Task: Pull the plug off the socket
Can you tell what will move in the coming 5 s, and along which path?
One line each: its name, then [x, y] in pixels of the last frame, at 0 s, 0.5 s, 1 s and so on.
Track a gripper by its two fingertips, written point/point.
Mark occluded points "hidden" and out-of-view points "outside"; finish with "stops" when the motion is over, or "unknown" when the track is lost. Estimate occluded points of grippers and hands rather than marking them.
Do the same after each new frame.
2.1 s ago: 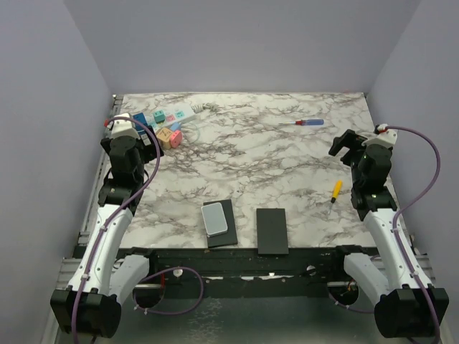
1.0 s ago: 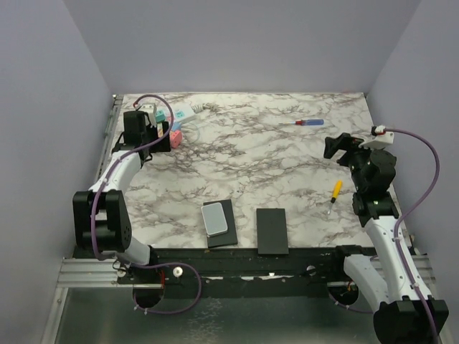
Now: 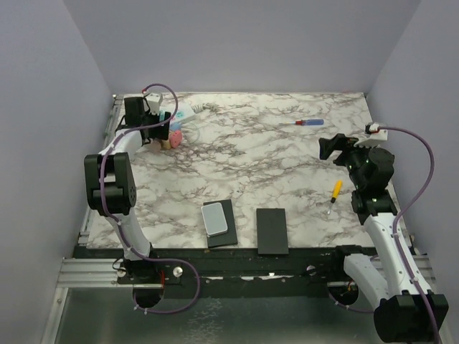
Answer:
beige cube socket with coloured plugs: [166, 136] [168, 136] [174, 137] [195, 140] [217, 149] [227, 154] [236, 159] [242, 162] stops
robot's left gripper: [148, 127]/[168, 132] [156, 131]/[169, 133] [163, 131]/[175, 133] [188, 132]/[199, 136] [208, 148]/[219, 150] [209, 163]/[226, 161] [223, 168]/[239, 166] [213, 155]/[229, 152] [194, 147]/[211, 143] stops
robot's right gripper: [321, 138]/[345, 141] [321, 139]/[345, 141] [322, 139]/[346, 141] [322, 139]/[346, 141] [319, 140]/[343, 142] [312, 144]/[333, 145] [295, 150]/[315, 150] [263, 166]/[281, 164] [233, 171]/[249, 170] [236, 178]/[249, 177] [238, 177]/[246, 176]

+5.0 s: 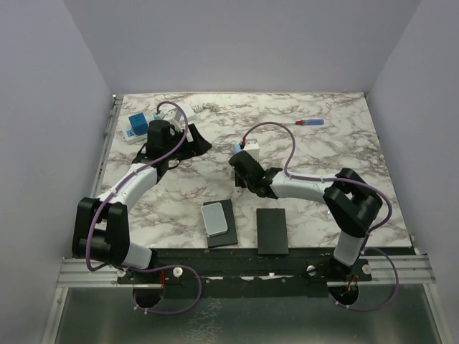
beige cube socket with coloured plugs: [241, 162] [244, 163] [246, 164] [244, 165] [242, 166] [242, 167] [243, 168] [244, 168] [247, 171] stops
white plug: hidden hidden [237, 169] [235, 170] [234, 172] [235, 174] [236, 175] [237, 176] [238, 179] stops
robot's left gripper: [195, 149]/[211, 145] [199, 152]/[215, 149] [218, 161]/[231, 158] [220, 169]/[233, 165] [220, 169]/[233, 164] [219, 169]/[233, 164] [221, 170]/[234, 166] [224, 172]/[237, 169] [227, 174]/[240, 169] [232, 177]/[246, 170] [235, 181]/[248, 174]
robot's right gripper: [238, 177]/[246, 176] [239, 177]/[245, 177] [246, 178]/[251, 177] [242, 180]/[251, 179] [230, 175]/[252, 169] [243, 161]/[262, 157] [247, 162]/[259, 159] [251, 162]/[256, 161] [255, 167]/[258, 166] [257, 170]/[259, 169] [256, 170]/[259, 170]

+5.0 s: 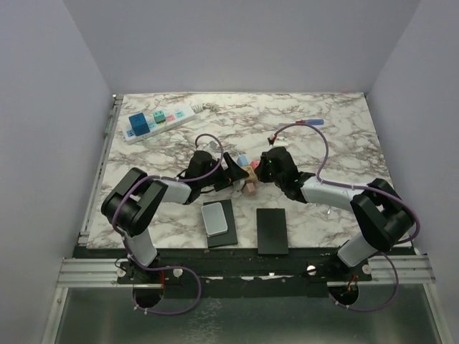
beige cube socket with coloured plugs: [248, 174] [248, 173] [250, 173] [250, 163] [242, 167] [241, 168] [239, 170] [238, 171] [235, 169] [230, 163] [230, 160]
robot's left gripper: [235, 181]/[248, 174] [239, 180]/[248, 174] [240, 180]/[250, 175] [240, 168]/[251, 168] [230, 169]/[243, 172] [229, 170]/[242, 174] [227, 171]/[240, 175] [226, 170]/[239, 173] [223, 168]/[236, 171] [217, 162]/[230, 164] [219, 156]/[229, 159]
robot's right gripper: [256, 170]/[259, 170] [256, 171]/[259, 171] [257, 163]/[268, 163] [257, 158]/[272, 159] [248, 152]/[264, 154] [246, 156]/[261, 158] [248, 165]/[264, 167] [249, 165]/[265, 168] [251, 168]/[267, 171] [259, 166]/[275, 169] [258, 169]/[272, 160]

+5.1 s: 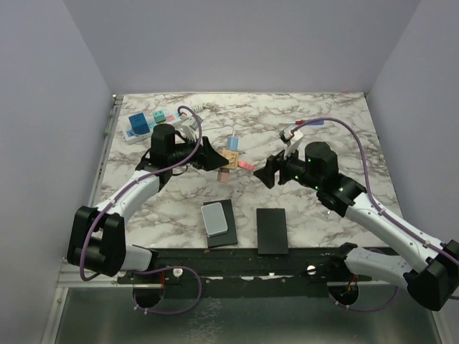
beige cube socket with coloured plugs: [230, 159] [231, 163] [231, 163] [231, 164] [232, 164] [231, 167] stops
robot's left gripper: [220, 157]/[229, 161] [221, 161]/[229, 165] [222, 162]/[229, 166] [222, 163]/[229, 167] [223, 163]/[230, 167] [224, 164]/[230, 167] stops
robot's right gripper: [254, 172]/[268, 162] [247, 178]/[261, 163] [243, 176]/[256, 162] [242, 178]/[251, 166] [245, 174]/[246, 172] [244, 176]/[246, 174] [243, 181]/[244, 178] stops

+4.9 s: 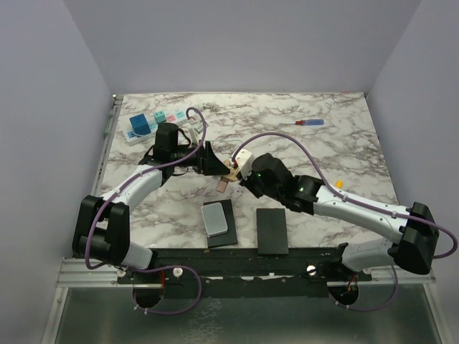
robot's left gripper: [223, 167]/[229, 170] [224, 166]/[230, 169] [223, 166]/[229, 169] [222, 167]/[228, 169] [223, 168]/[228, 170] [223, 167]/[228, 169] [223, 168]/[228, 169] [222, 169]/[228, 170] [221, 167]/[227, 169] [218, 164]/[224, 166] [205, 161]/[217, 161]
robot's right gripper: [244, 181]/[246, 179] [246, 178]/[248, 176] [244, 182]/[245, 180] [243, 184]/[244, 182] [245, 183]/[246, 180] [247, 175]/[249, 172] [245, 183]/[246, 180] [245, 183]/[247, 181] [253, 176]/[255, 174] stops

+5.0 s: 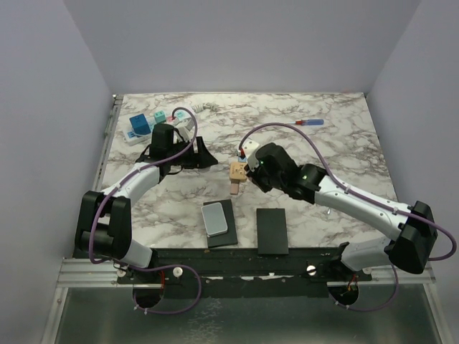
beige cube socket with coloured plugs: [238, 171] [242, 172] [245, 169] [245, 169] [244, 170] [242, 169] [242, 169] [240, 168] [236, 164] [235, 157] [233, 156]
robot's left gripper: [206, 161]/[217, 161] [182, 165]/[197, 165] [179, 175]/[194, 176] [181, 178]/[196, 180] [178, 179]/[199, 182] [179, 165]/[200, 168] [188, 170]/[197, 171] [201, 152]/[214, 154] [217, 147]/[229, 155] [220, 149]/[230, 158] [220, 154]/[231, 162]
robot's right gripper: [255, 178]/[257, 176] [258, 179]/[260, 177] [261, 175]/[263, 174] [260, 175]/[263, 174] [260, 176]/[262, 174] [259, 175]/[261, 174] [259, 175]/[261, 174] [255, 174]/[257, 173] [251, 172]/[253, 171] [250, 166]/[252, 165] [248, 166]/[251, 165]

